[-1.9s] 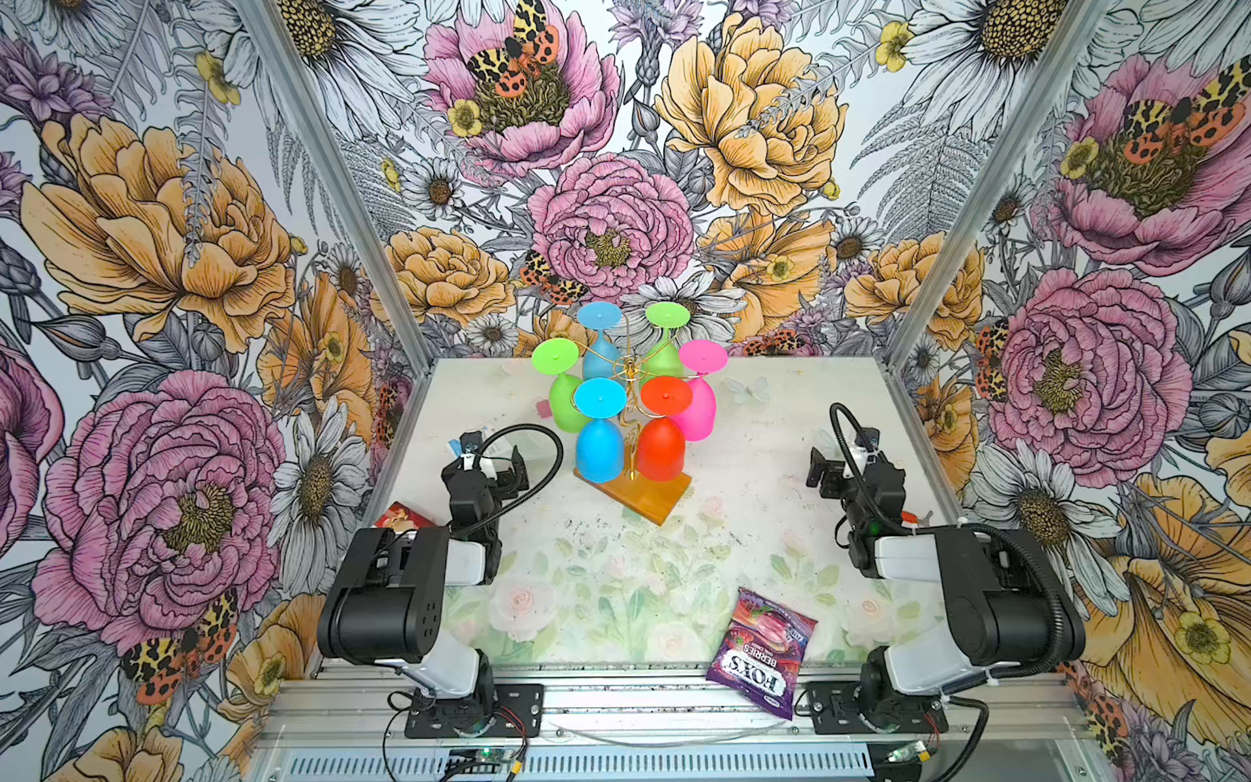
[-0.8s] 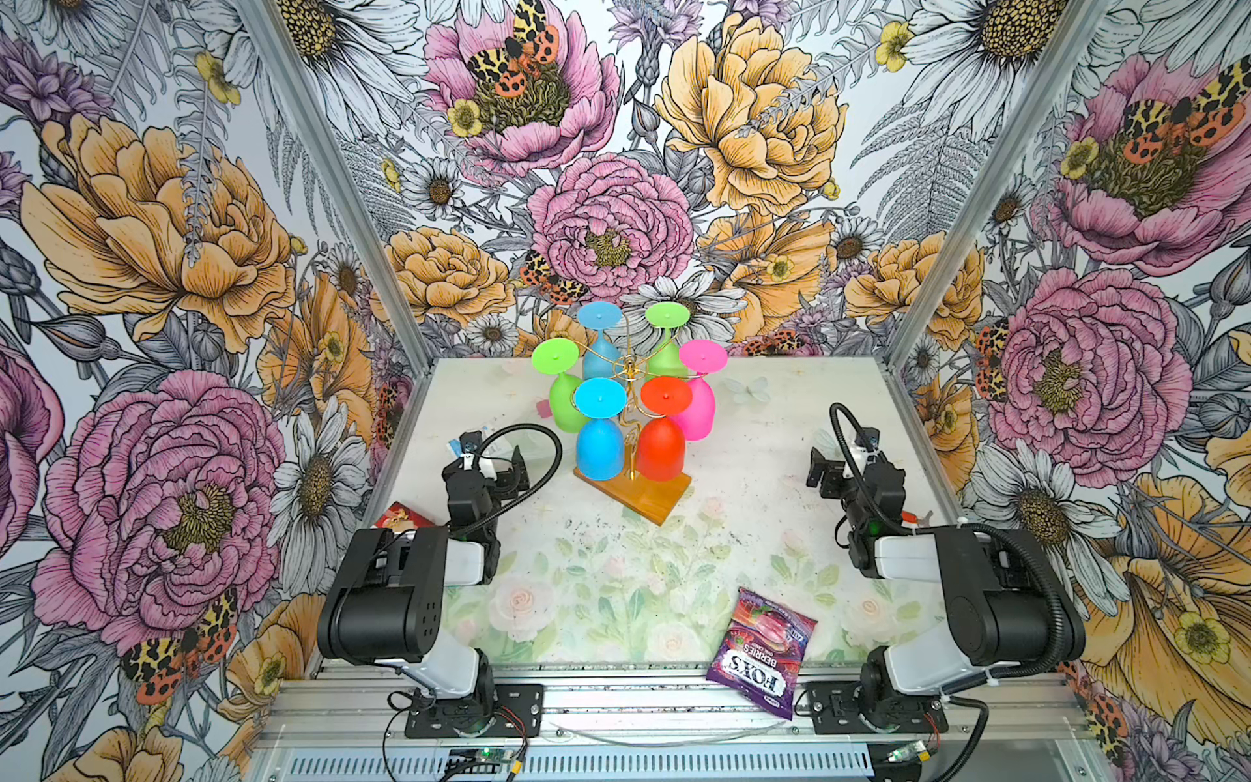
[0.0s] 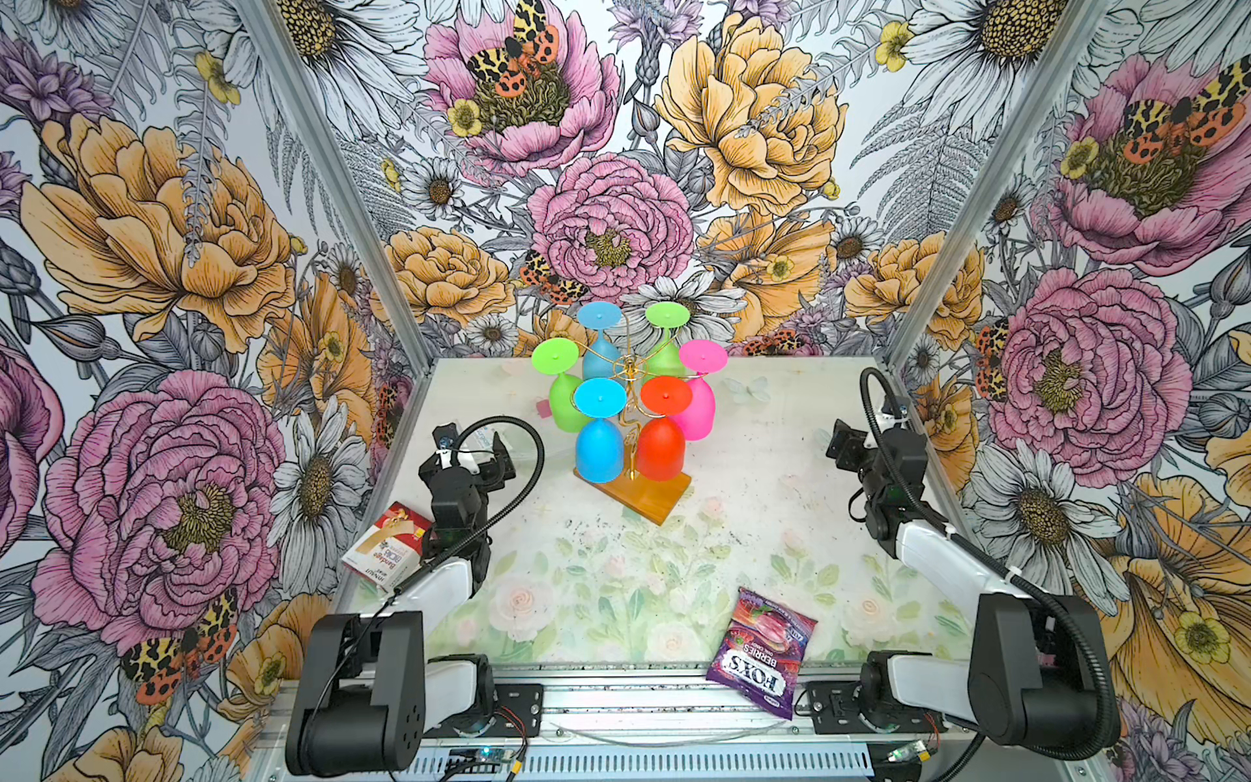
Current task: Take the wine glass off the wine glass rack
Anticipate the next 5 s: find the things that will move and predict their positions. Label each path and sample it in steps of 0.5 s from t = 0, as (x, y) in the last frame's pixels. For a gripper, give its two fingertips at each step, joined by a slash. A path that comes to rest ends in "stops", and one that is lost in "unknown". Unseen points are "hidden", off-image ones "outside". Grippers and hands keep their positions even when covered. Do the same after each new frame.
left gripper: (444, 436)/(497, 432) (434, 403)/(479, 397) (489, 411)/(514, 405) (516, 416)/(535, 412) (525, 418)/(541, 414) stops
right gripper: (837, 418)/(827, 454) (805, 391)/(813, 416) (737, 377)/(739, 385) (709, 377)/(711, 385) (691, 379)/(693, 387) (685, 379)/(687, 387) (678, 386)/(680, 393) (678, 386)/(678, 392) (677, 388)/(678, 396) (673, 395)/(675, 403) (667, 396)/(669, 403)

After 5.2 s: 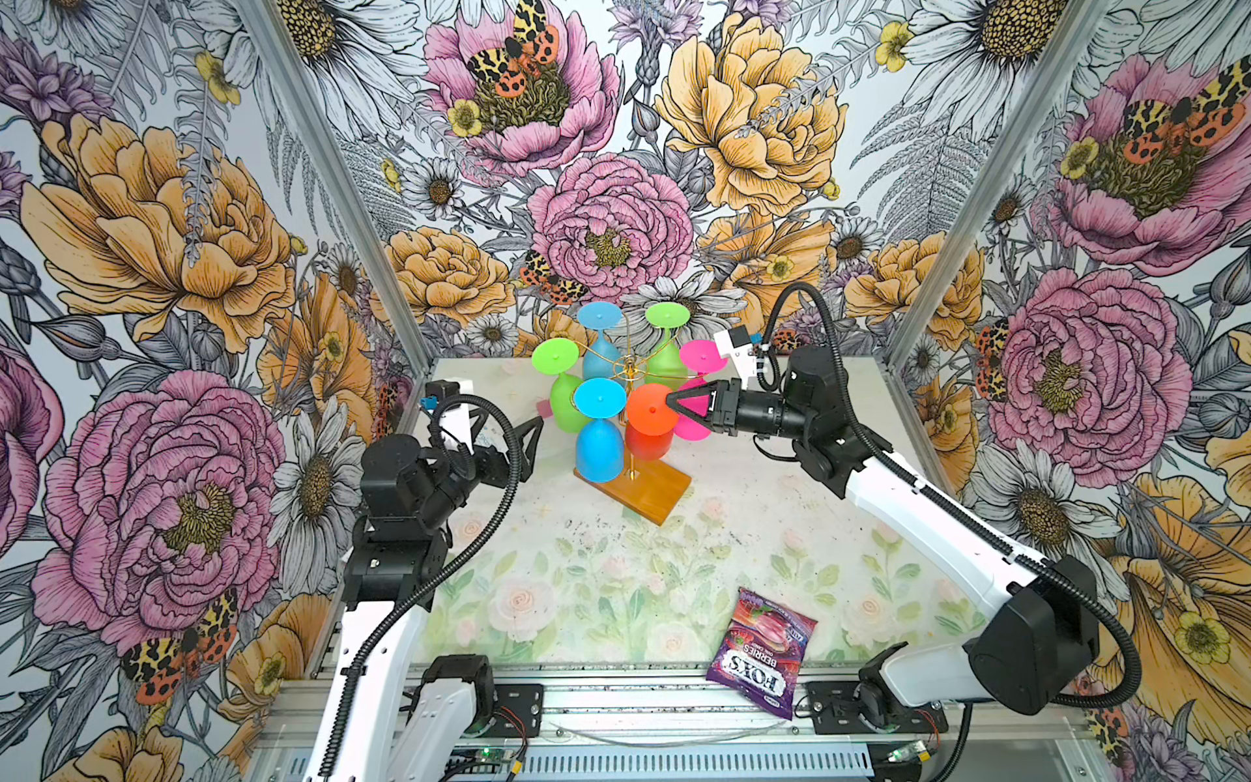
red wine glass: (651, 422) (647, 413) (658, 399) (666, 396) (674, 402) (673, 421) (680, 438) (697, 459) (704, 456) (704, 451) (706, 446)
left gripper: (526, 420)/(541, 416) (526, 420)/(541, 416) (531, 424)/(546, 420) (542, 430)/(556, 428) (556, 428)/(568, 426) (586, 415)/(593, 419) (625, 409)/(629, 417) (683, 436)/(686, 446) (702, 452)/(703, 461) stops
right gripper: (665, 395)/(667, 403) (661, 383)/(663, 389) (672, 370)/(674, 376) (687, 367)/(687, 375) (699, 375)/(699, 381) (698, 392)/(700, 399) (706, 412)/(708, 420) (718, 442)/(718, 450) (724, 443)/(724, 449) (726, 439)/(726, 447) (732, 436)/(732, 445)

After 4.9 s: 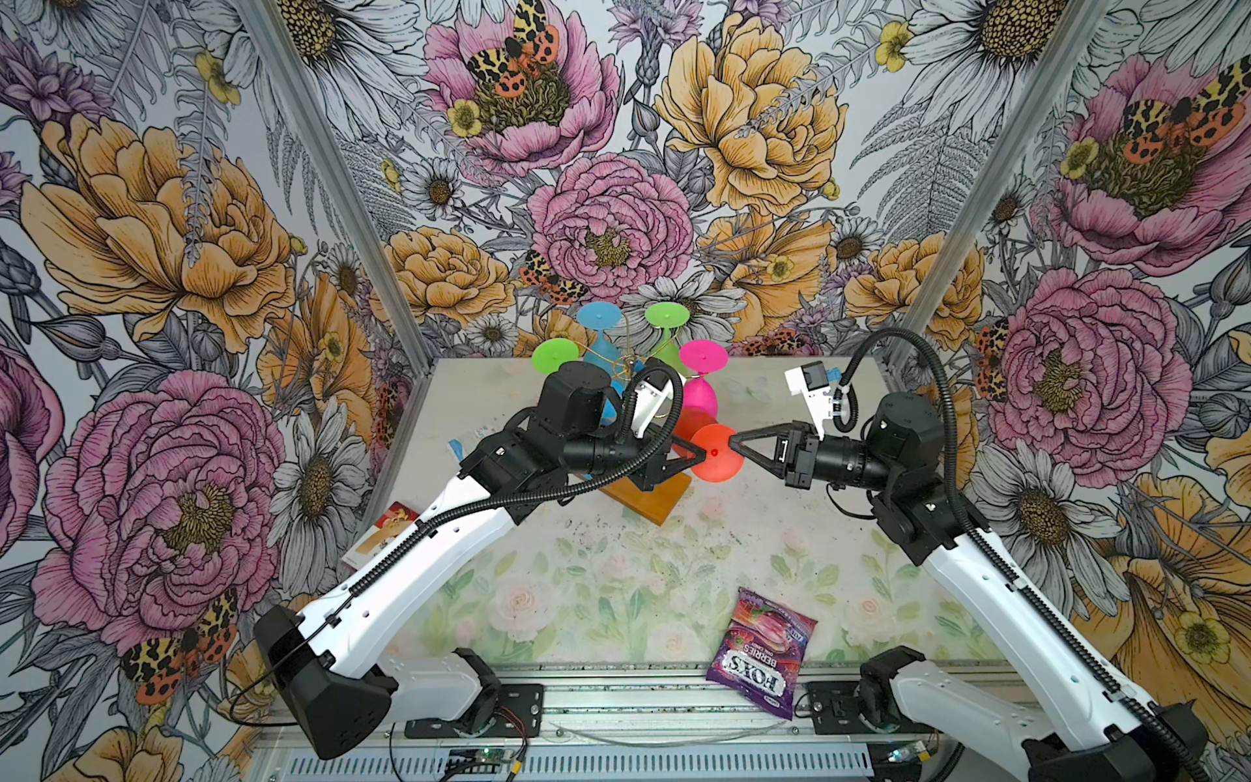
red wine glass: (706, 446) (707, 447) (708, 485) (699, 499) (693, 494) (693, 500) (694, 502) (694, 501) (696, 500) (699, 499) (735, 481)
left gripper: (704, 452)/(704, 459) (709, 459)/(709, 466) (708, 507)/(708, 515) (699, 553)/(699, 561) (689, 561)/(689, 569) (675, 560)/(677, 567) (666, 556)/(668, 564) (660, 550)/(663, 556) (655, 546)/(661, 552) (650, 541)/(664, 545) (636, 534)/(666, 534)
right gripper: (731, 436)/(731, 446) (738, 433)/(738, 442) (769, 410)/(768, 420) (786, 405)/(786, 415) (749, 430)/(749, 440) (733, 441)/(733, 451) (726, 450)/(728, 460) (723, 465)/(725, 475) (725, 471)/(727, 479) (732, 473)/(734, 481) (766, 458)/(768, 466)

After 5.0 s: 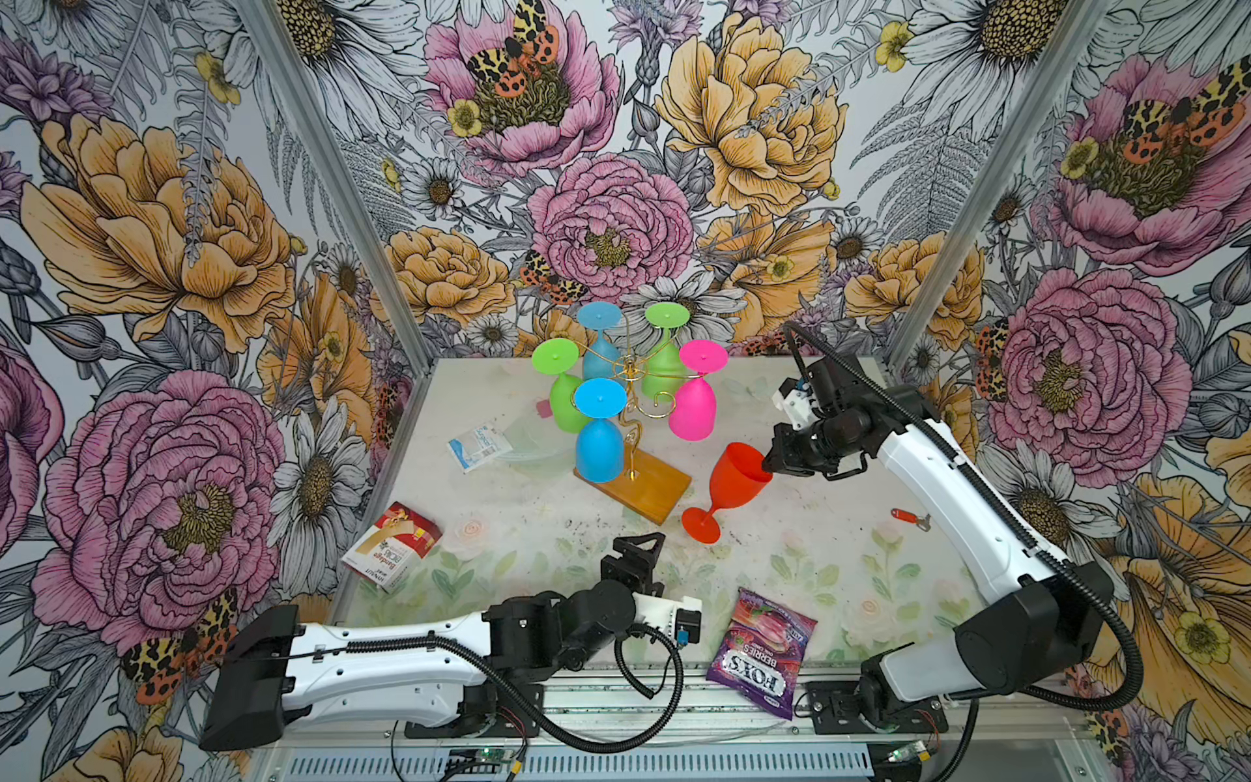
red wine glass: (733, 485) (768, 434) (756, 373) (744, 376) (732, 379) stops
left gripper: (637, 536)/(667, 534) (622, 506)/(659, 532) (596, 514)/(633, 567) (592, 519)/(631, 563) (587, 523)/(628, 560) (586, 524)/(628, 559) (584, 523)/(625, 558) (577, 518)/(618, 551) (563, 504)/(599, 530) (551, 473)/(575, 486) (556, 431)/(569, 436)
right gripper: (764, 461)/(766, 469) (788, 407)/(790, 414) (772, 348)/(774, 356) (761, 351)/(763, 358) (749, 353)/(751, 361) (743, 354)/(745, 362) (743, 354)/(746, 364) (744, 352)/(747, 367) (749, 343)/(752, 364) (756, 351)/(757, 371) (750, 398)/(752, 409)

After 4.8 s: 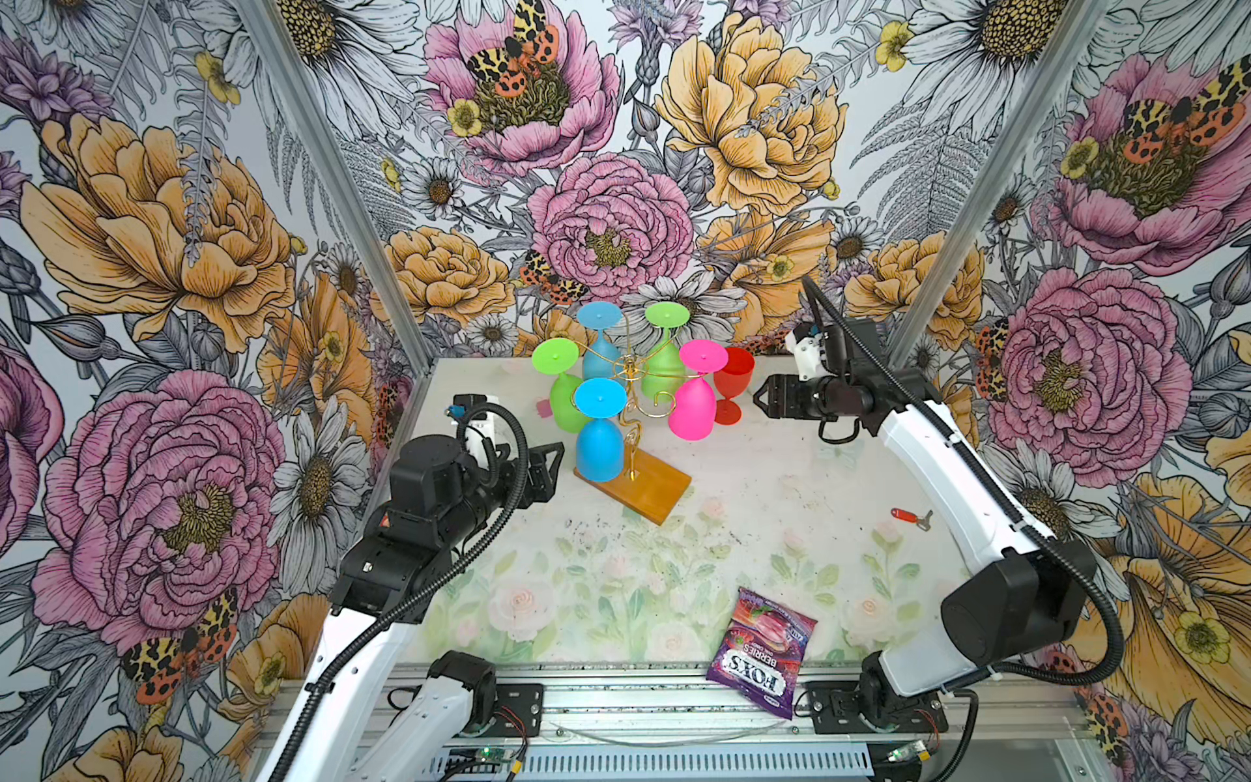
left gripper: (549, 442)/(565, 446) (570, 409)/(578, 418) (584, 399)/(588, 408) (592, 396)/(594, 405) (591, 400)/(593, 408) (592, 401)/(594, 409) (596, 402)/(596, 409) (598, 402)/(598, 409) (600, 401)/(600, 409) (598, 404)/(598, 412) (590, 410)/(590, 418)
right gripper: (753, 393)/(754, 405) (746, 408)/(746, 418) (744, 414)/(744, 423) stops

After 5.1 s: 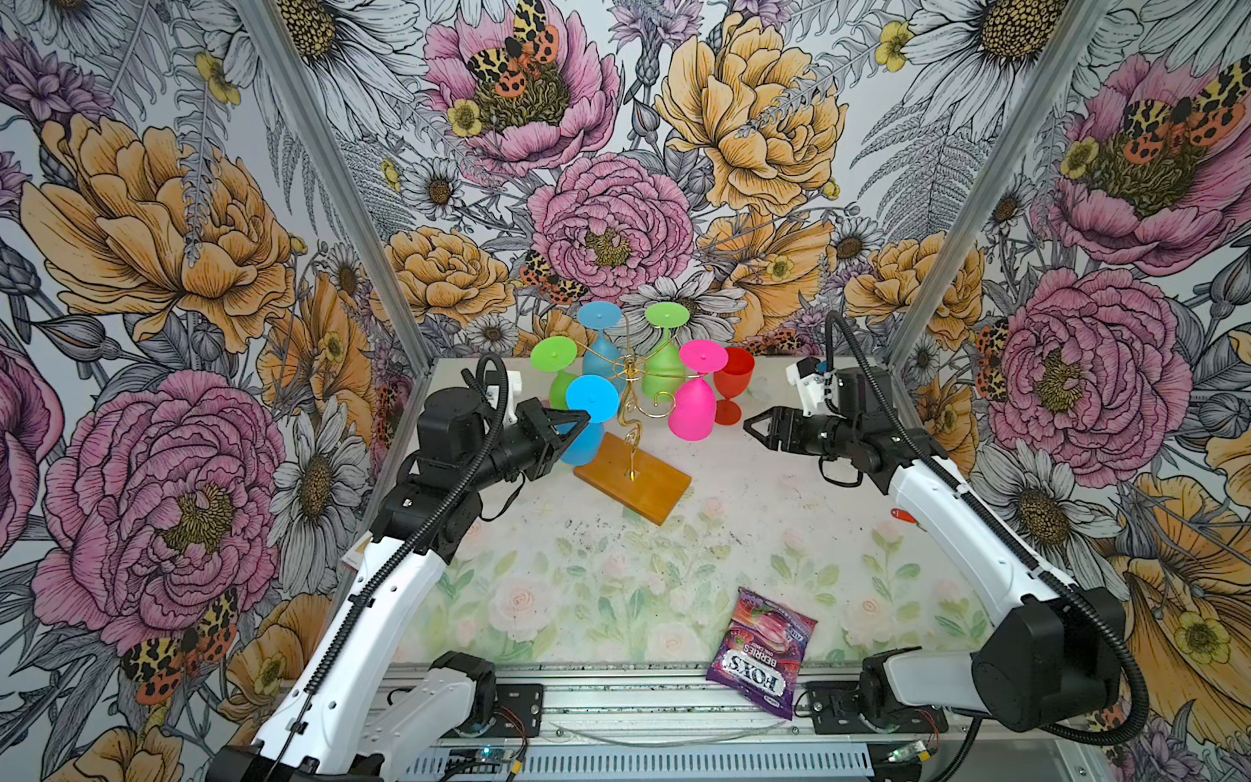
blue wine glass: (584, 420) (578, 417) (579, 411) (591, 406) (600, 411) (612, 425) (628, 452) (664, 479) (700, 506) (728, 526) (721, 516)
left gripper: (588, 411)/(588, 418) (581, 404)/(581, 412) (581, 397)/(581, 405) (593, 393)/(593, 400) (604, 397)/(604, 405) (608, 416)/(608, 423) (620, 448)/(620, 456) (648, 503)/(648, 511) (677, 558)/(677, 566) (696, 597)/(697, 605) (680, 574)/(683, 581)
right gripper: (743, 422)/(743, 430) (743, 422)/(743, 430) (743, 421)/(743, 429) (743, 420)/(743, 428) (743, 418)/(743, 426) (742, 416)/(742, 425) (739, 416)/(739, 426) (746, 424)/(746, 435) (753, 432)/(753, 443) (757, 441)/(757, 453) (748, 458)/(749, 468)

